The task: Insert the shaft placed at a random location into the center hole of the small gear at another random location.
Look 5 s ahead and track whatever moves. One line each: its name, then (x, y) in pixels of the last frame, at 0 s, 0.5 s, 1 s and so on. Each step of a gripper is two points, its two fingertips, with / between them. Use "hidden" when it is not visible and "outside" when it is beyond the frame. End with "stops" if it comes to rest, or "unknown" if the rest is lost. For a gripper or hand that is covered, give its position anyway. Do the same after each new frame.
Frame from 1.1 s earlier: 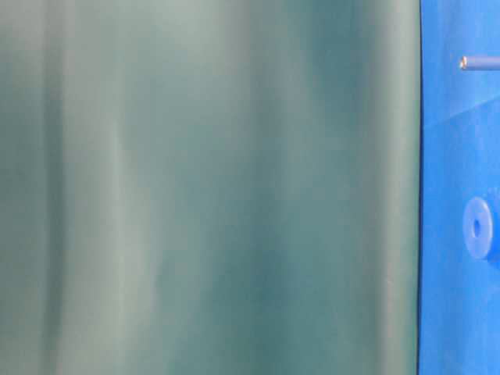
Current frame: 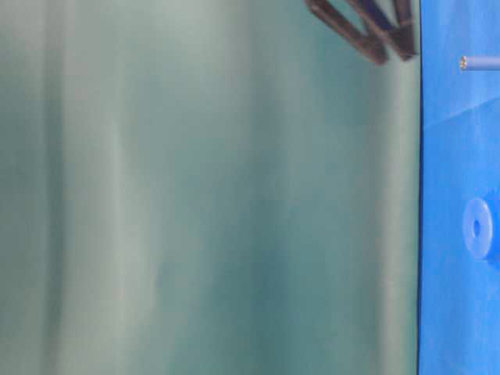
light blue shaft with brass tip: (493, 63) (493, 63) (493, 63) (492, 62) (443, 58) (419, 82) (413, 182) (412, 232) (450, 230) (450, 230) (391, 227)
black robot gripper: (409, 59)/(380, 63) (490, 73)/(455, 72) (484, 77)/(460, 77) (471, 79)/(462, 80) (419, 75)/(413, 77) (396, 99)/(390, 100) (389, 200)/(384, 199) (388, 250)/(384, 248) (426, 250)/(421, 248) (426, 250)/(421, 248) (366, 245)/(361, 244)

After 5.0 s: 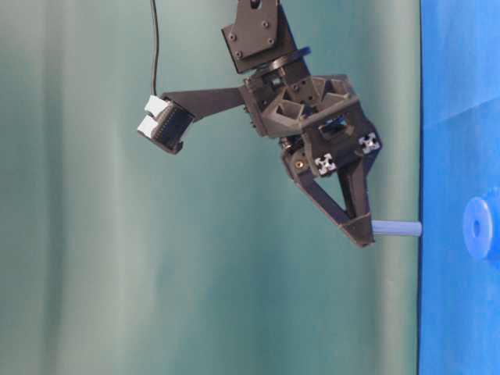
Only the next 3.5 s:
light blue shaft with brass tip: (391, 227) (436, 226) (464, 227) (487, 227) (491, 227) hidden hidden (498, 228)
black robot gripper: (366, 245)/(361, 244) (411, 245)/(406, 243) (438, 246)/(433, 244) (460, 246)/(456, 245) (467, 247)/(463, 245) (470, 246)/(466, 245) (475, 248)/(461, 240) (428, 239)/(406, 224)

